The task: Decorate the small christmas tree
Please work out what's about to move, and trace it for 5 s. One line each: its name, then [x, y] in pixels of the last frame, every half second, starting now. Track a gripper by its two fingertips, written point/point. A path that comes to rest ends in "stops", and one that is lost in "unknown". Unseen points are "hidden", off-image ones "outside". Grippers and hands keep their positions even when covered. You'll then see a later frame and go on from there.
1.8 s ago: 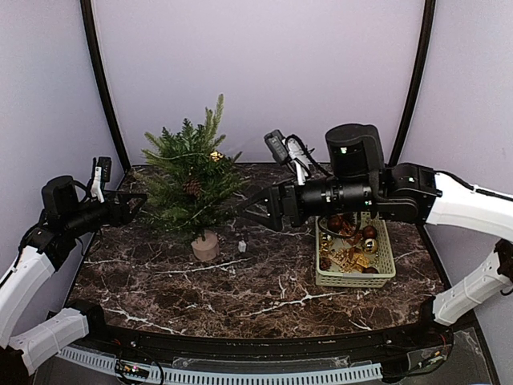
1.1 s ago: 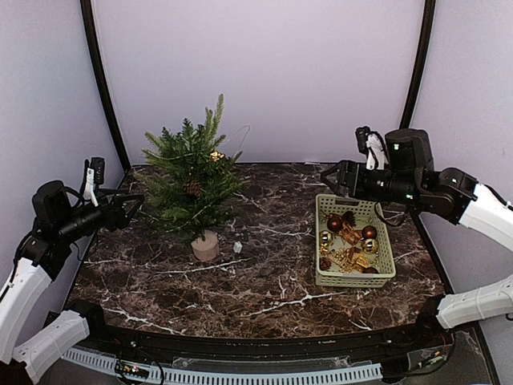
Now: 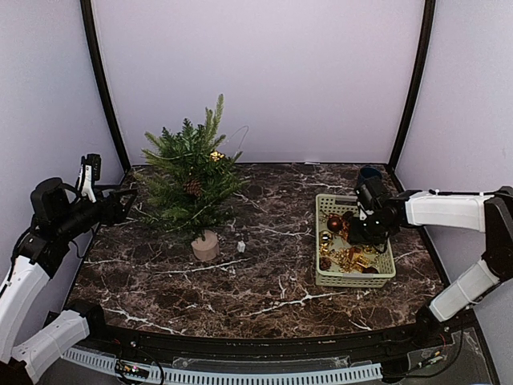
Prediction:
copper ribbon bow: [350, 232] [350, 232] [351, 233] [351, 225] [317, 199] [257, 164] [198, 129] [181, 125] [184, 128] [185, 130] [187, 134]
robot's right gripper: [349, 238]/[360, 240] [347, 229]/[353, 228] [349, 229]/[356, 228] [354, 226]/[354, 226] [357, 196]/[357, 196] [274, 146]/[274, 146] [188, 127]/[188, 127] [182, 132]/[182, 132] [189, 139]/[189, 139] [186, 143]/[189, 142] [183, 138]/[194, 134]

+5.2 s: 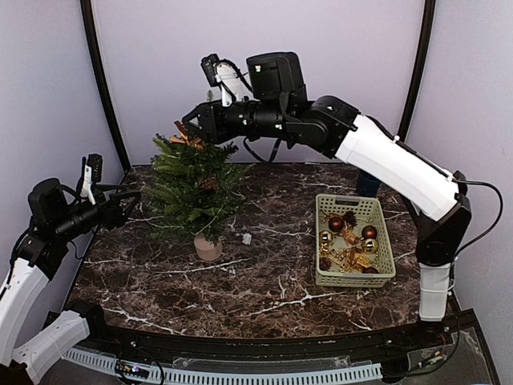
brown pine cone: [349, 218] [349, 218] [349, 218] [349, 218] [349, 218] [349, 216] [349, 202] [330, 187] [278, 195] [256, 195] hidden
robot's left gripper: [126, 188]/[140, 195] [130, 189]/[143, 197] [143, 200]/[153, 205] [135, 206]/[148, 206] [134, 207]/[147, 206] [134, 207]/[147, 207] [154, 196]/[163, 199] [204, 184]/[211, 188] [232, 198]/[241, 193] [226, 182]/[237, 172] [228, 208]/[245, 198]
robot's right gripper: [184, 122]/[198, 118] [235, 110]/[252, 107] [339, 188]/[357, 190] [348, 215]/[362, 217] [345, 215]/[359, 216] [343, 218]/[354, 218] [351, 200]/[361, 200] [319, 190]/[327, 187] [266, 204]/[272, 195] [238, 207]/[245, 193] [226, 221]/[234, 205]

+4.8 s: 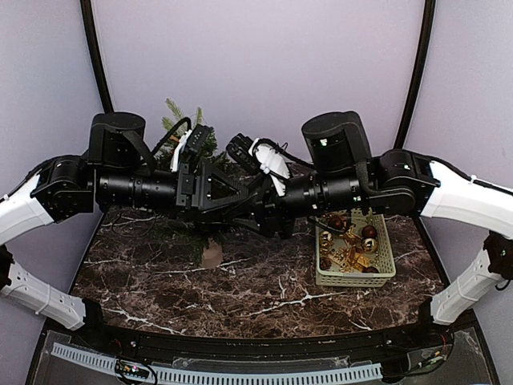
brown pine cone: hidden hidden hidden [215, 163] [179, 167] [161, 193] [173, 200] [182, 196] [181, 196] [181, 200] [180, 205]
robot's left gripper: [230, 205]/[246, 194] [230, 210]/[240, 203] [230, 210]/[238, 205] [220, 183]/[226, 179] [163, 161]/[169, 159] [150, 189]/[158, 188] [168, 197]/[176, 196] [173, 193]/[181, 191] [171, 189]/[180, 187] [175, 193]/[183, 191] [177, 200]/[187, 199]
robot's right gripper: [225, 220]/[233, 204] [222, 222]/[230, 205] [219, 222]/[229, 201] [238, 223]/[256, 193] [270, 183]/[294, 168] [269, 184]/[294, 172] [269, 185]/[294, 175] [249, 196]/[273, 187] [239, 191]/[255, 187] [243, 194]/[244, 194] [242, 195]/[243, 195]

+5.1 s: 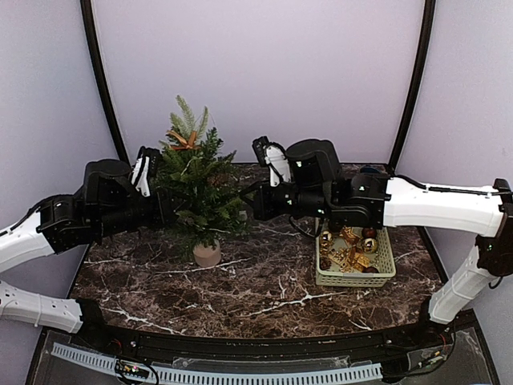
robot's left gripper: [179, 200]/[189, 199] [178, 203]/[192, 202] [169, 202]/[188, 201] [157, 197]/[178, 195] [144, 193]/[164, 194] [138, 194]/[159, 194] [117, 191]/[136, 187] [102, 199]/[122, 193] [104, 207]/[124, 202] [110, 205]/[130, 203] [110, 205]/[130, 203]
robot's right gripper: [241, 195]/[242, 195] [239, 194]/[240, 194] [239, 194]/[239, 194] [239, 194]/[239, 193] [235, 194]/[246, 191] [243, 177]/[265, 173] [291, 168]/[315, 168] [340, 175]/[362, 179] [358, 217]/[375, 220] [349, 223]/[358, 224] [341, 222]/[347, 222]

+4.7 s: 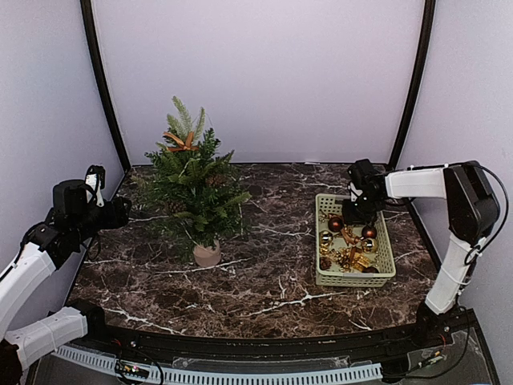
gold star tree topper: [349, 233] [348, 229] [347, 225] [351, 211] [355, 205] [355, 221] [352, 232] stops
robot's left gripper: [110, 205]/[130, 203] [110, 205]/[130, 203] [106, 202]/[127, 200] [100, 193]/[121, 191] [105, 170]/[122, 170] [114, 170]/[128, 171] [115, 177]/[130, 177] [114, 180]/[130, 180] [113, 182]/[129, 182] [108, 174]/[124, 173] [111, 159]/[125, 158]
robot's right gripper: [345, 221]/[353, 222] [341, 222]/[347, 222] [343, 223]/[346, 223] [352, 198]/[355, 198] [353, 179]/[356, 180] [353, 218]/[355, 218] [342, 213]/[353, 214] [349, 220]/[357, 221] [350, 226]/[354, 227] [351, 221]/[354, 222] [351, 220]/[357, 221]

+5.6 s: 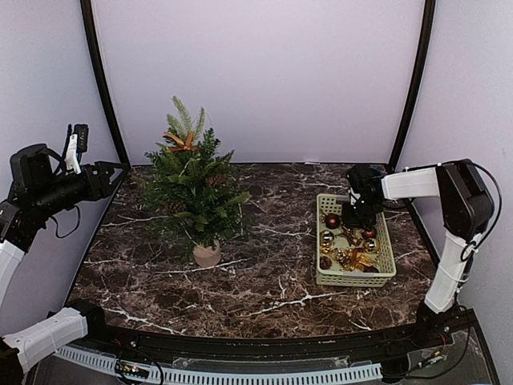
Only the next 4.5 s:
gold star tree topper: [350, 233] [350, 232] [363, 215] [360, 204] [354, 195] [343, 188] [332, 180] [328, 180] [329, 161] [233, 99]
robot's left gripper: [114, 169]/[128, 168] [114, 170]/[128, 167] [117, 132]/[130, 129] [199, 126]/[214, 129] [280, 113]/[302, 119] [309, 158]/[335, 163] [307, 175]/[326, 176] [321, 181]/[322, 181] [323, 171]/[324, 171] [233, 71]/[234, 71]
robot's right gripper: [347, 225]/[352, 225] [348, 224]/[350, 224] [358, 203]/[360, 203] [359, 211]/[361, 211] [347, 172]/[350, 172] [329, 154]/[333, 155] [321, 157]/[325, 157] [319, 158]/[323, 159] [328, 139]/[353, 144] [330, 137]/[355, 144]

